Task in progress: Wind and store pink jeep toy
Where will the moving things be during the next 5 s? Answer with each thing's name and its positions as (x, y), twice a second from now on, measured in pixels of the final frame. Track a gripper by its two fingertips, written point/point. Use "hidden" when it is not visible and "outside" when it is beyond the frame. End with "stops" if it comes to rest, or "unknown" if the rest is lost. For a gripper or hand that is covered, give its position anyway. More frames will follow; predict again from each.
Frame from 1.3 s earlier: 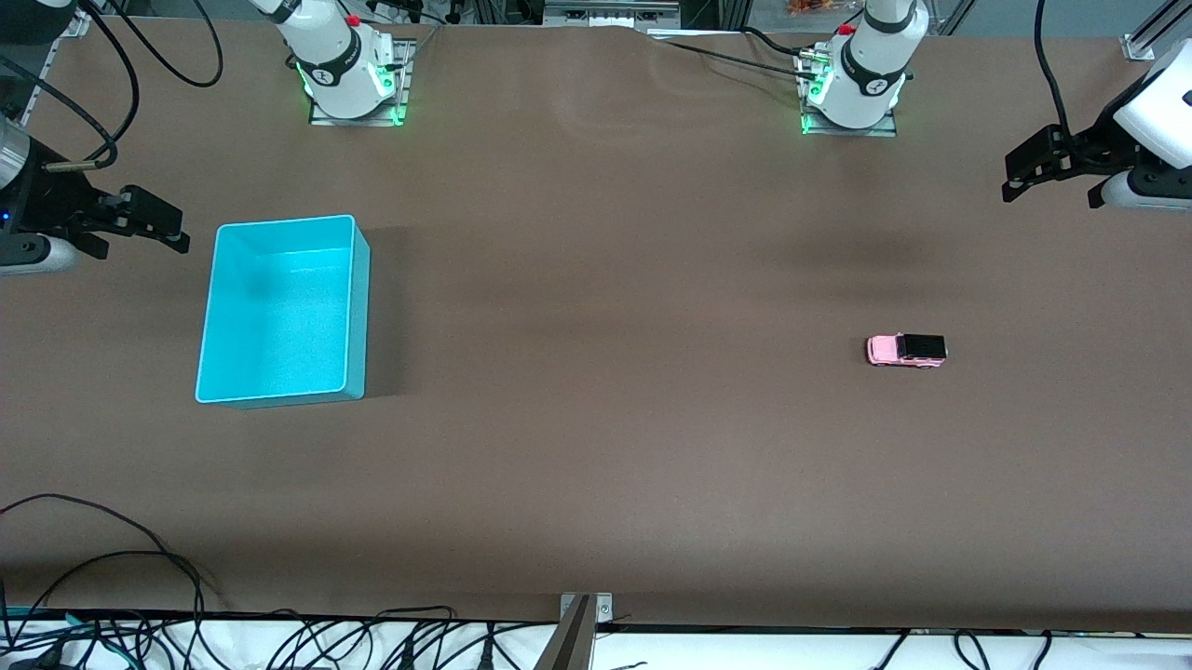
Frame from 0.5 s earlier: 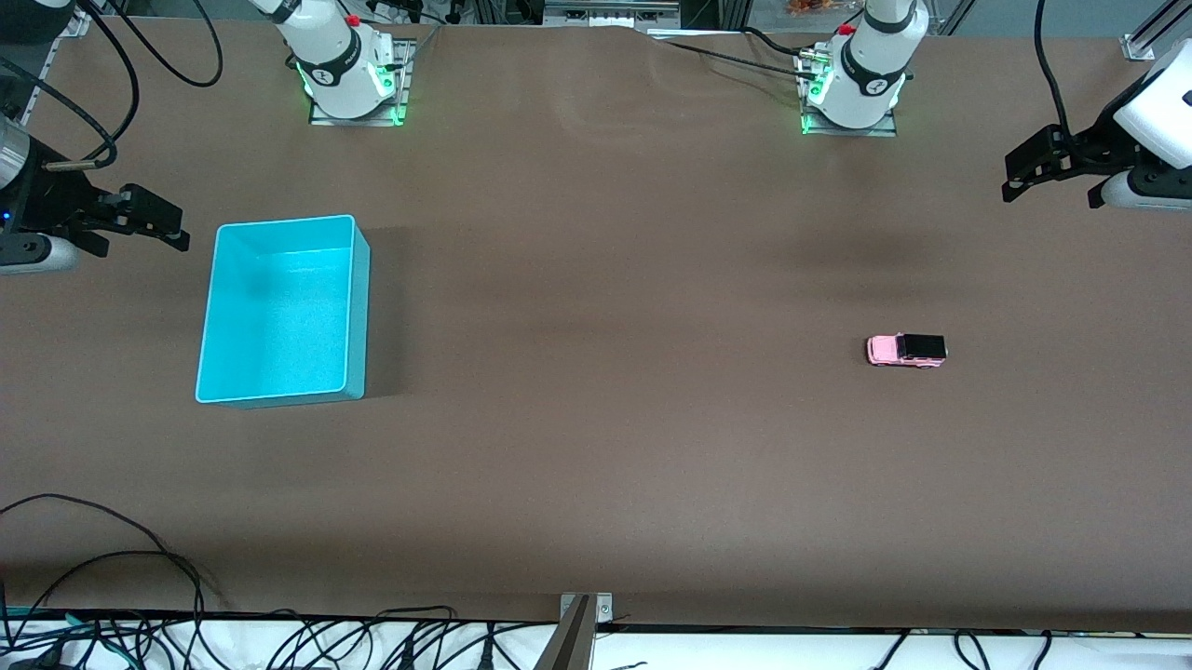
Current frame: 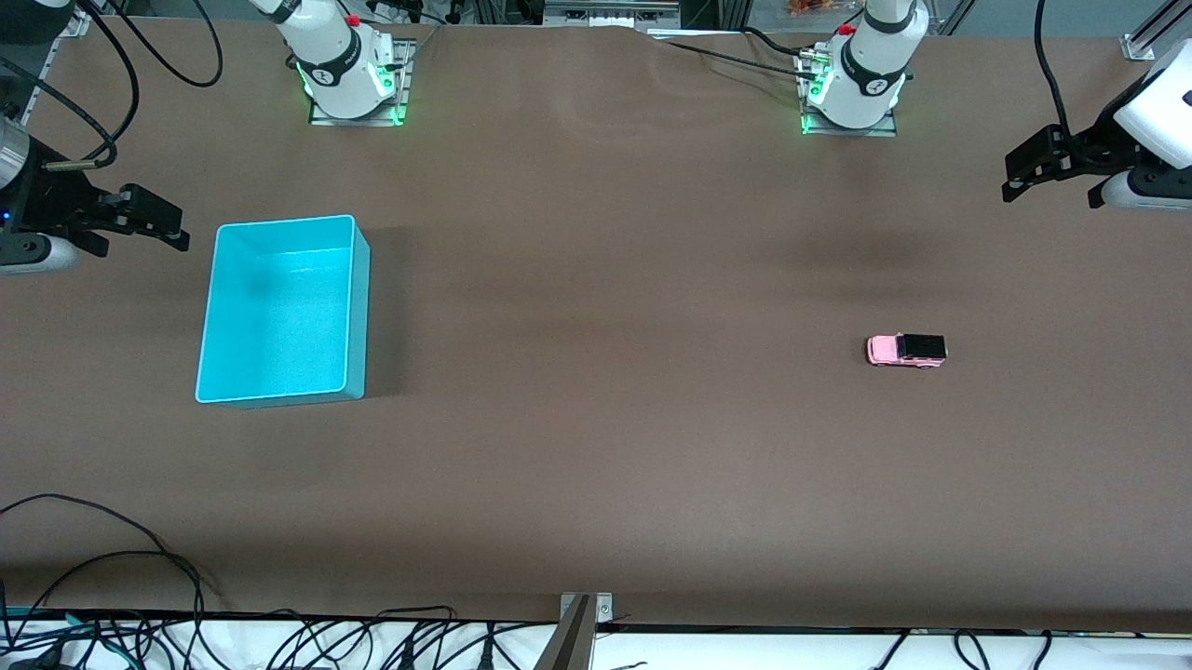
robot's left gripper: (1008, 194)/(1086, 200) (1008, 194)/(1086, 200) (1008, 194)/(1086, 200) (1008, 194)/(1086, 200) (1008, 194)/(1086, 200) (1008, 194)/(1086, 200) (1006, 193)/(1084, 200) (997, 197)/(1075, 205) (991, 202)/(1067, 209) (988, 198)/(1065, 212) (986, 210)/(1059, 237)

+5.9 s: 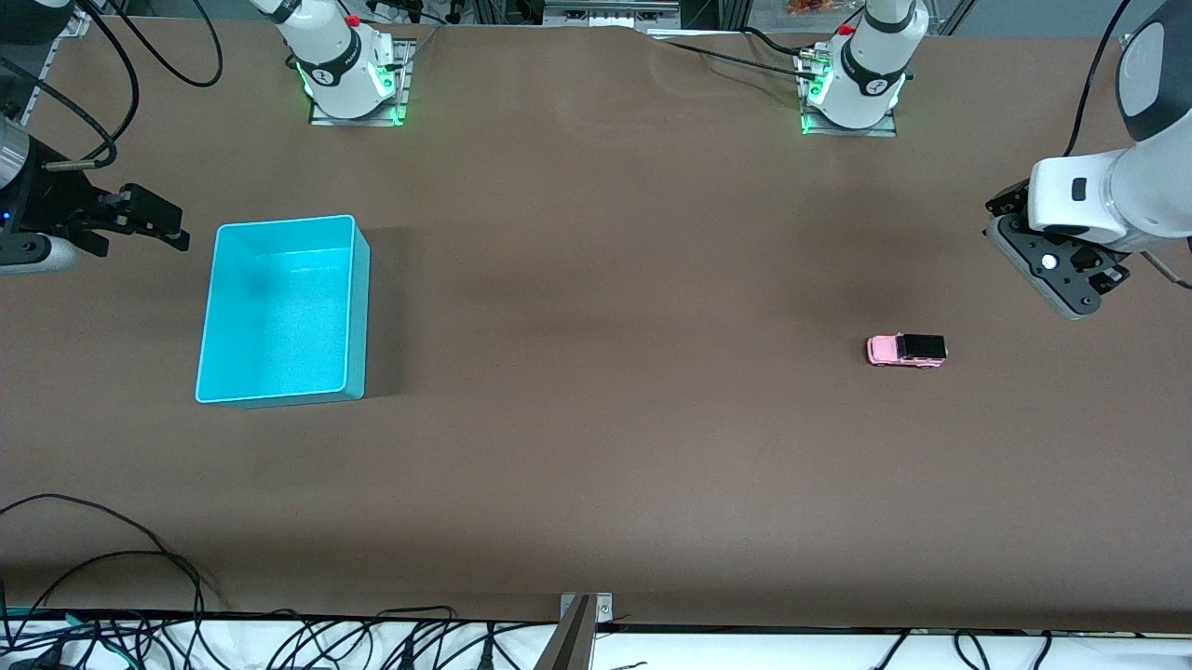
pink toy jeep: (907, 350) (907, 350) (907, 350) (907, 350) (907, 350) (907, 350) (905, 349) (910, 348) (945, 349) (1007, 352) (1034, 349)
robot's left gripper: (993, 231)/(1041, 284) (995, 280)/(1024, 340) (955, 329)/(961, 386) (926, 333)/(925, 383) (931, 325)/(927, 373) (918, 323)/(914, 369) (911, 336)/(908, 361) (910, 336)/(907, 361) (949, 337)/(947, 362) (1019, 342)/(1018, 367) (1047, 341)/(1048, 366)

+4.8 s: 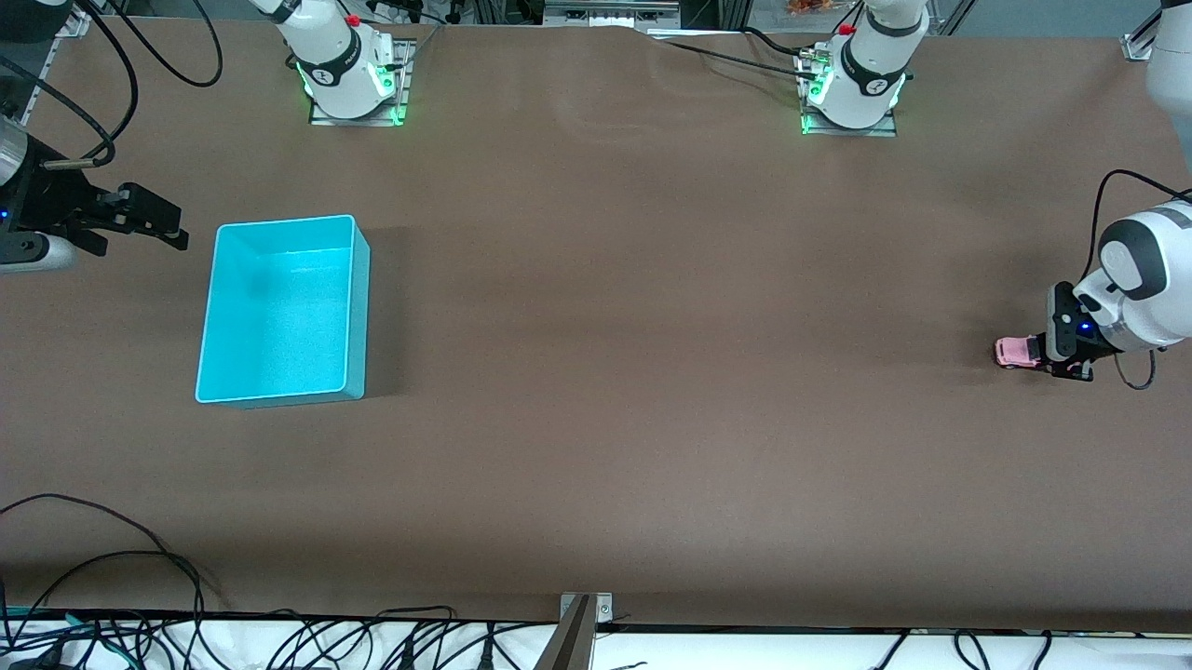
pink toy jeep: (1034, 352) (1034, 344) (1007, 339) (933, 333) (811, 321) (652, 305) (499, 288) (402, 275) stops
robot's left gripper: (1041, 341)/(1041, 366) (1040, 320)/(1039, 357) (1103, 304)/(1106, 355) (1107, 296)/(1120, 351) (1078, 280)/(1097, 336) (1048, 244)/(1080, 298) (1018, 219)/(1059, 270) (1011, 220)/(1055, 268) (990, 234)/(1046, 278) (986, 233)/(1055, 252) (993, 228)/(1063, 245)
robot's right gripper: (107, 247)/(181, 242) (107, 247)/(181, 242) (106, 247)/(181, 242) (106, 247)/(181, 242) (106, 247)/(181, 242) (106, 246)/(181, 242) (103, 238)/(179, 234) (118, 234)/(193, 229) (147, 234)/(220, 216) (251, 237)/(302, 191) (348, 253)/(380, 205)

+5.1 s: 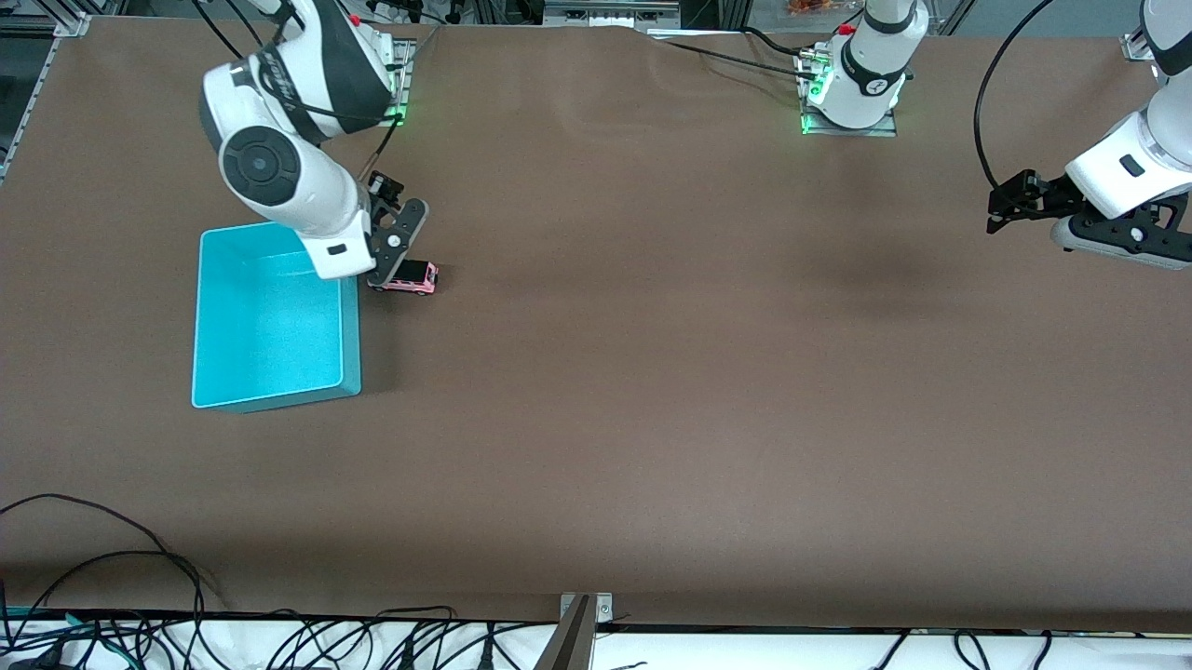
pink toy jeep: (402, 275) (402, 275) (402, 275) (402, 275) (395, 274) (382, 272) (322, 262) (249, 251) (251, 257) (271, 266) (290, 275)
robot's left gripper: (993, 226)/(1062, 243) (988, 228)/(1057, 238) (995, 228)/(1064, 238) (995, 231)/(1064, 238) (996, 231)/(1065, 237) (1006, 232)/(1076, 237) (1016, 232)/(1088, 237) stops
robot's right gripper: (362, 257)/(391, 208) (388, 280)/(404, 232) (392, 293)/(402, 248) (399, 291)/(406, 253) (401, 290)/(405, 266) (382, 289)/(386, 262) (292, 268)/(298, 236) (227, 263)/(226, 231) (262, 272)/(258, 243) (283, 278)/(279, 252) (287, 284)/(282, 253)

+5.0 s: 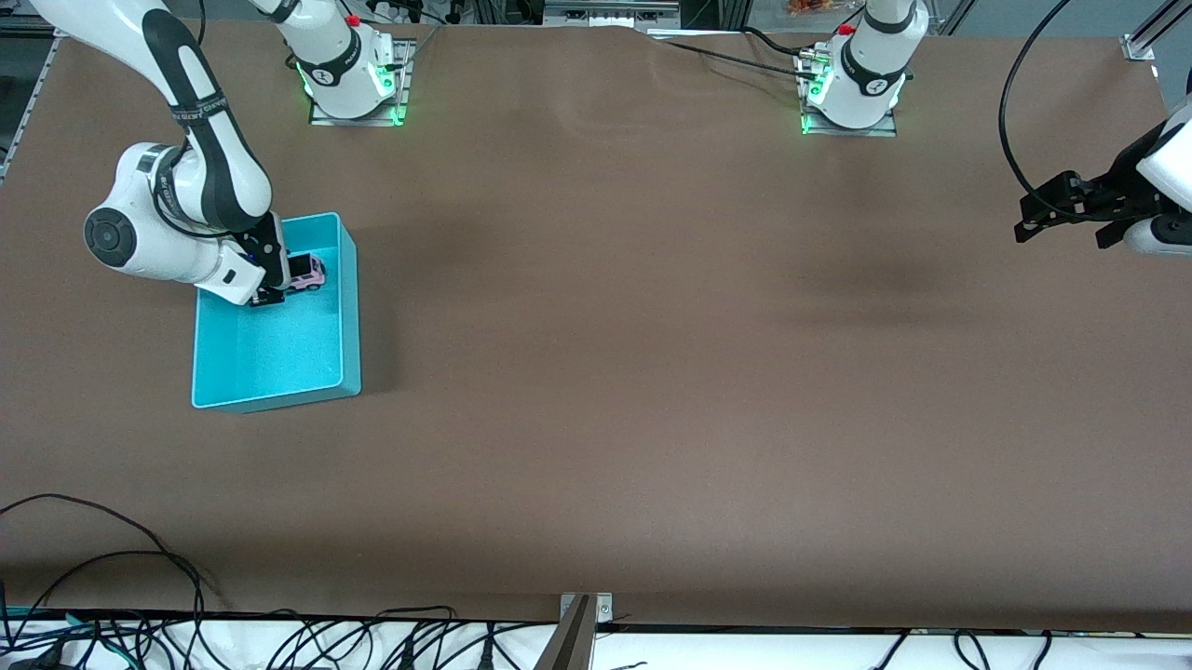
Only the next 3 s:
robot's right gripper: (287, 284)/(282, 253) (276, 300)/(270, 253) (213, 306)/(224, 250) (134, 275)/(188, 228) (79, 244)/(155, 229) (79, 196)/(156, 189) (84, 204)/(161, 198)

